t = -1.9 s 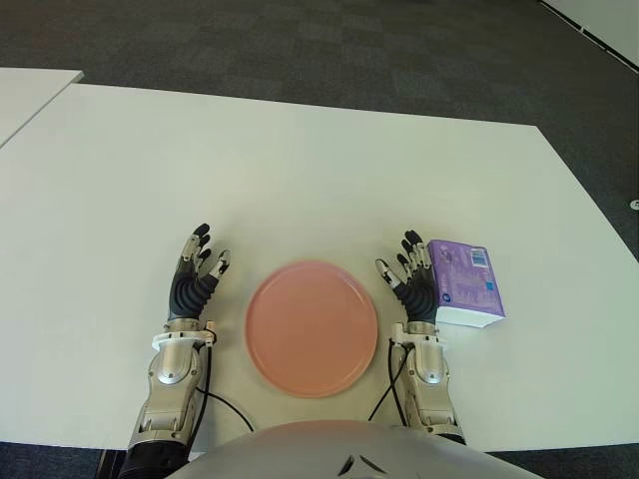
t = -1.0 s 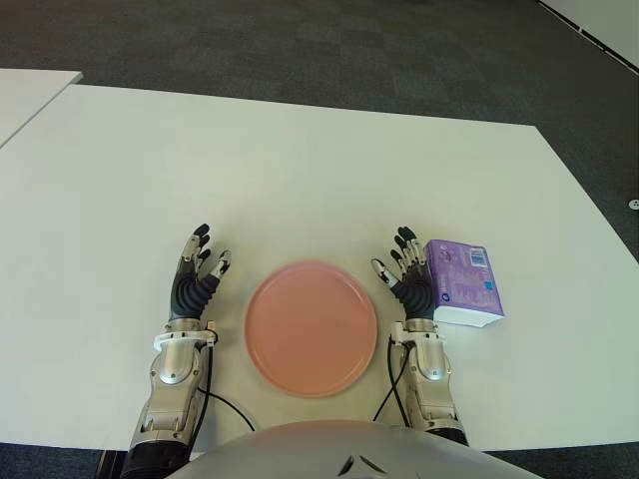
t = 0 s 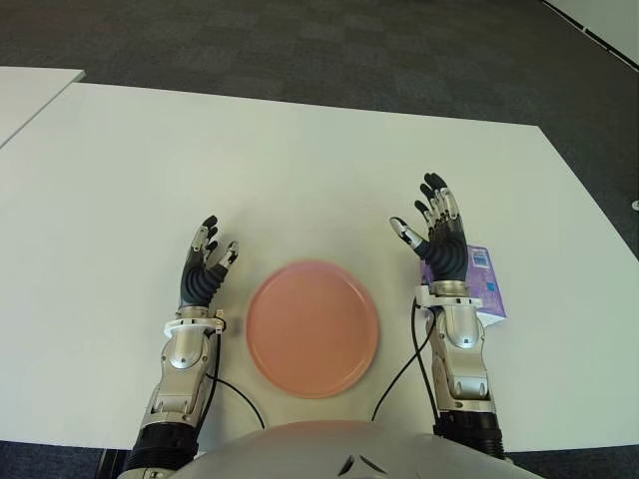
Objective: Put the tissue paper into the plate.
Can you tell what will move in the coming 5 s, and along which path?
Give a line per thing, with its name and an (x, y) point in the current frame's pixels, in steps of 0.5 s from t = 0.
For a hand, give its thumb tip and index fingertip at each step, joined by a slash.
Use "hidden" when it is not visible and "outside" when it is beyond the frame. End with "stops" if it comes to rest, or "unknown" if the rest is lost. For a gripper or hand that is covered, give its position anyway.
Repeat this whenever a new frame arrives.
left robot hand: (235, 242)/(214, 217) (239, 239)/(219, 214) (241, 237)/(222, 211) (244, 237)/(226, 211) (250, 238)/(233, 213) (250, 238)/(234, 213) (250, 237)/(234, 212) (248, 234)/(232, 209) (246, 231)/(229, 206) stops
right robot hand: (392, 219)/(431, 175) (431, 191)/(483, 121) (444, 174)/(500, 89) (450, 208)/(475, 124) (461, 260)/(450, 182) (496, 307)/(461, 231) (515, 332)/(470, 259) (506, 323)/(468, 256) (490, 314)/(458, 248) (480, 301)/(454, 236) (470, 296)/(447, 233)

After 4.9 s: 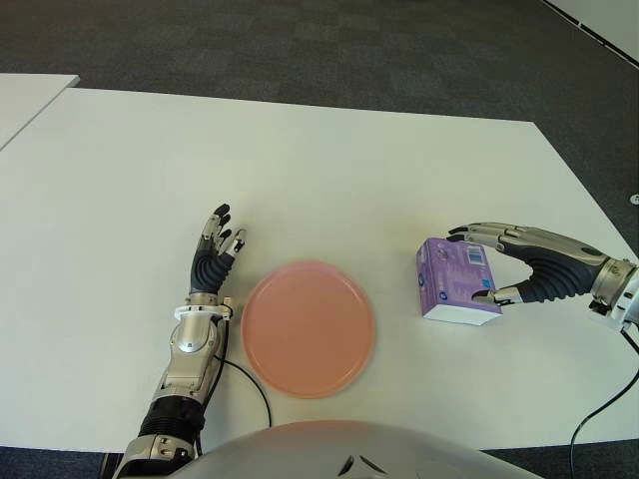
purple tissue pack: (459, 281) (457, 279) (454, 276) (455, 272) (466, 267) (477, 262) (477, 262) (475, 263) (472, 265) (464, 257) (453, 241)
left robot hand: (243, 230)/(227, 205) (240, 230)/(223, 205) (237, 230)/(220, 205) (234, 230)/(217, 205) (233, 230)/(216, 205) (232, 230)/(214, 206) (230, 232)/(212, 207) (228, 234)/(211, 208) stops
right robot hand: (472, 296)/(448, 232) (461, 296)/(440, 236) (449, 296)/(433, 241) (442, 295)/(429, 244) (449, 288)/(440, 239) (456, 282)/(452, 235) (454, 283)/(452, 235) (451, 286)/(449, 236) (446, 290)/(447, 238) (435, 286)/(439, 232) (421, 273)/(428, 220)

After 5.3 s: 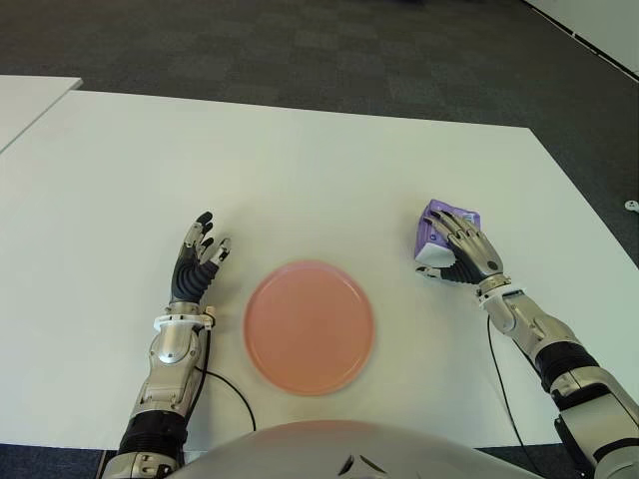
purple tissue pack: (448, 238) (447, 239) (448, 239) (448, 240) (443, 242) (440, 244) (440, 244) (439, 244) (439, 244) (423, 239) (363, 214)
right robot hand: (416, 269)/(424, 219) (415, 268)/(423, 219) (413, 266)/(425, 221) (408, 263)/(427, 224) (404, 261)/(423, 226) (400, 260)/(420, 228) (399, 259)/(420, 227) (398, 259)/(419, 227) (398, 259)/(419, 226) (389, 256)/(410, 221) (362, 241)/(384, 199)

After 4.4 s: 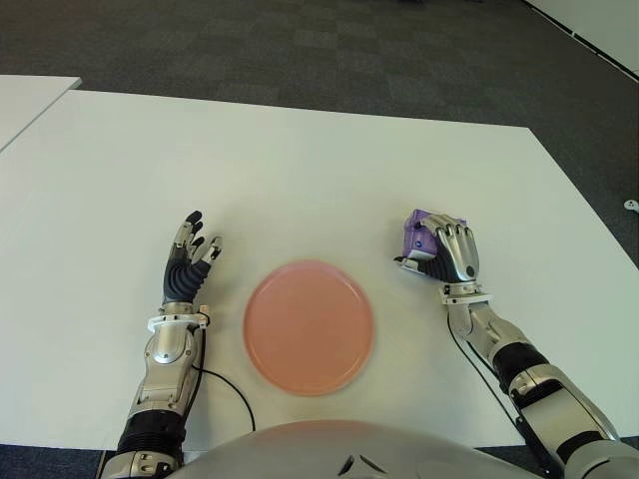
purple tissue pack: (435, 243) (375, 219) (315, 194) (288, 183) (284, 181) stops
left robot hand: (219, 237)/(199, 212) (219, 234)/(198, 209) (219, 231)/(198, 206) (218, 229)/(197, 205) (218, 229)/(197, 205) (218, 229)/(197, 205) (217, 228)/(196, 204) (217, 225)/(195, 201) stops
right robot hand: (394, 259)/(415, 226) (368, 244)/(389, 203) (341, 228)/(363, 181) (329, 221)/(349, 172) (326, 221)/(344, 170) (325, 221)/(341, 169) (328, 220)/(343, 171) (321, 206)/(335, 154) (291, 176)/(310, 108) (277, 166)/(299, 98) (272, 152)/(294, 81)

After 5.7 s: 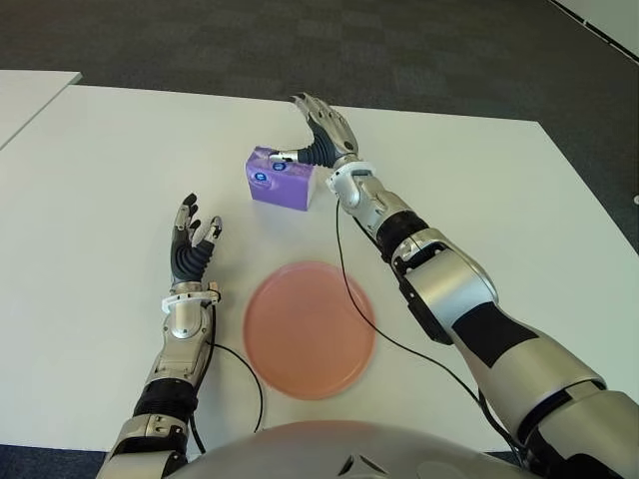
left robot hand: (218, 218)/(193, 195) (220, 222)/(196, 199) (221, 227)/(197, 204) (217, 226)/(192, 204) (213, 226)/(186, 205) (211, 226)/(184, 205) (210, 226)/(183, 205) (209, 228)/(182, 207) (207, 230)/(179, 208) (205, 235)/(177, 215) (204, 239)/(175, 219)
right robot hand: (269, 157)/(290, 98) (271, 168)/(288, 114) (272, 178)/(288, 127) (270, 183)/(286, 134) (268, 188)/(282, 140) (264, 194)/(277, 146) (265, 205)/(274, 155) (267, 211)/(274, 160) (267, 212)/(274, 161) stops

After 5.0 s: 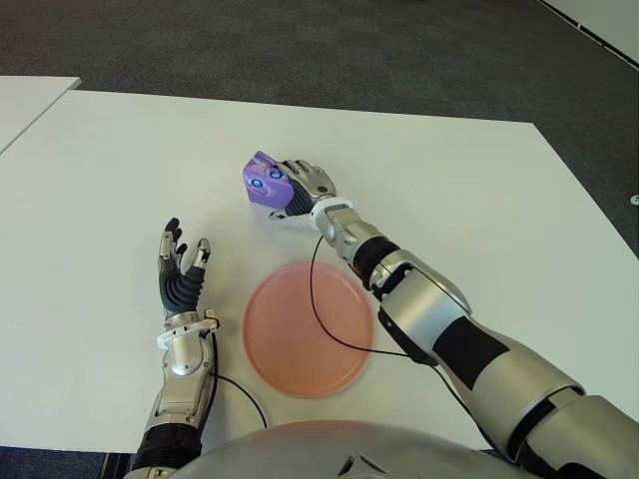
purple tissue pack: (278, 184) (285, 192) (284, 196) stops
right robot hand: (270, 216)/(275, 166) (279, 215)/(289, 171) (278, 220)/(289, 176) (277, 223)/(286, 179) (277, 223)/(287, 181) (277, 222)/(289, 183) (272, 197)/(291, 160) (270, 179)/(292, 140) (268, 161)/(294, 121) (266, 150)/(293, 108) (261, 169)/(283, 121)

